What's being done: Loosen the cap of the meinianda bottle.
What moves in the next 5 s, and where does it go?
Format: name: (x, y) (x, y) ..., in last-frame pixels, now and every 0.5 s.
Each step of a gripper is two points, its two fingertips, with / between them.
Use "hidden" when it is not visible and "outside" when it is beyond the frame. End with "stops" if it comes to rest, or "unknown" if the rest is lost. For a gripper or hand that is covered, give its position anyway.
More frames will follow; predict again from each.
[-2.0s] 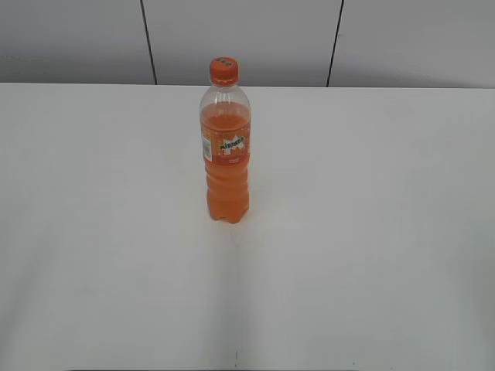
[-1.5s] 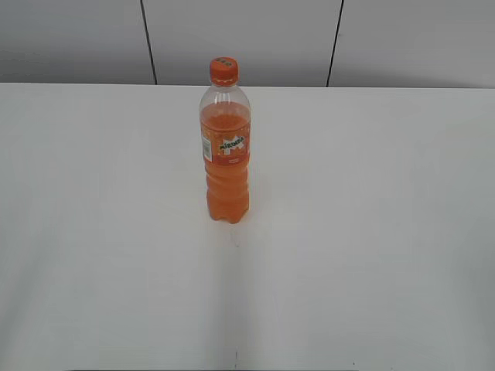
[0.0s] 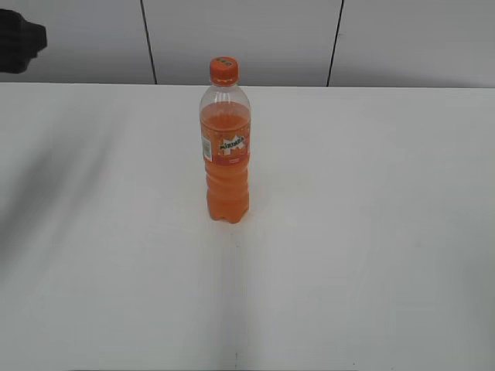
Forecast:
robot's left gripper: outside/(32, 29) (16, 72)/(60, 76) (103, 140)/(134, 153) (147, 176)/(166, 194) (156, 173)/(174, 193) (156, 164)/(183, 190) (188, 176)/(210, 201) (209, 161)/(230, 184) (244, 150)/(263, 175) (242, 150)/(262, 173) (235, 151)/(255, 172)

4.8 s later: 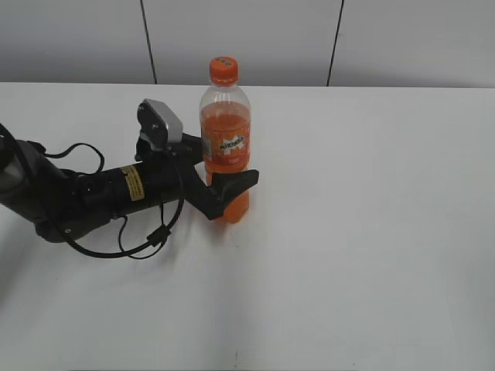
orange Mirinda soda bottle: (226, 147) (225, 145) (231, 158) (238, 171) (252, 178) stops
robot's left gripper: (235, 150)/(255, 172) (238, 155)/(253, 172) (241, 160)/(254, 176) (256, 186)/(263, 208) (272, 199)/(278, 222) stops
robot's right gripper: outside outside outside outside outside outside outside outside outside (417, 49)/(466, 58) (303, 55)/(352, 58)

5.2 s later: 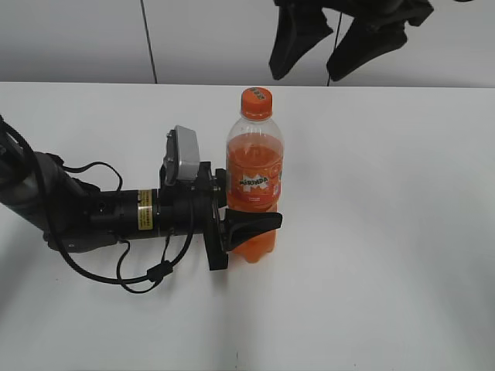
robot's right gripper: (276, 72)/(325, 74) (244, 78)/(293, 77) (236, 96)/(282, 94) (230, 99)/(277, 97) (231, 101)/(275, 98) (239, 100)/(269, 98) (243, 101)/(266, 96) (248, 105)/(260, 91) (254, 108)/(253, 88) (258, 108)/(250, 87) (258, 111)/(250, 84)

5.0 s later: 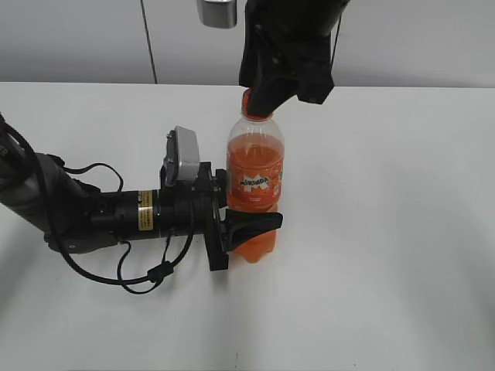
robot's right gripper: (258, 109)/(250, 86) (251, 114)/(247, 70) (242, 74)/(288, 61) (237, 67)/(291, 68) (237, 78)/(291, 78) (234, 99)/(283, 97) (243, 101)/(268, 99) (244, 104)/(266, 97) (249, 111)/(255, 93) (252, 116)/(246, 94) (257, 116)/(242, 94)

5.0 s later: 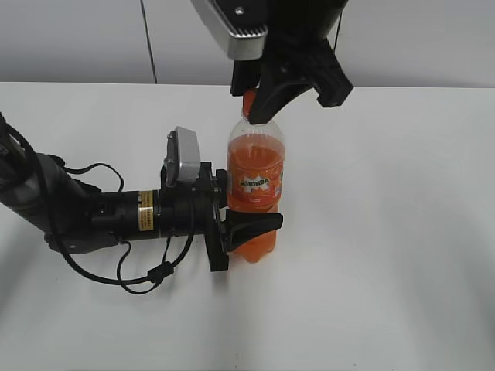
robot's right gripper: (257, 116)/(242, 94) (258, 116)/(241, 94) (247, 120)/(232, 85) (227, 52)/(260, 40) (243, 51)/(287, 55) (238, 79)/(279, 81) (240, 103)/(280, 102) (244, 103)/(284, 101) (242, 99)/(281, 96) (244, 99)/(279, 97) (246, 103)/(271, 101)

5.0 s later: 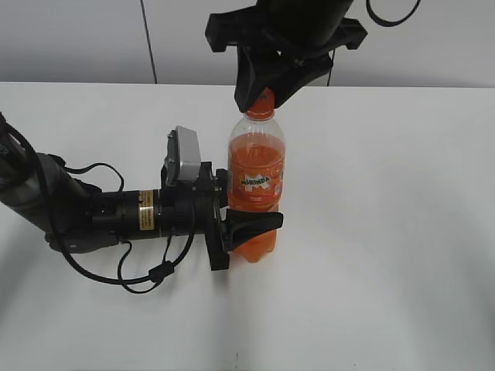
robot's right gripper: (246, 104)/(271, 101) (252, 108)/(264, 93) (259, 111)/(251, 90) (267, 109)/(246, 90) (269, 106)/(244, 91) (259, 113)/(234, 86) (243, 111)/(230, 72) outside (243, 10)/(292, 21) (243, 85)/(281, 87) (238, 103)/(275, 102)

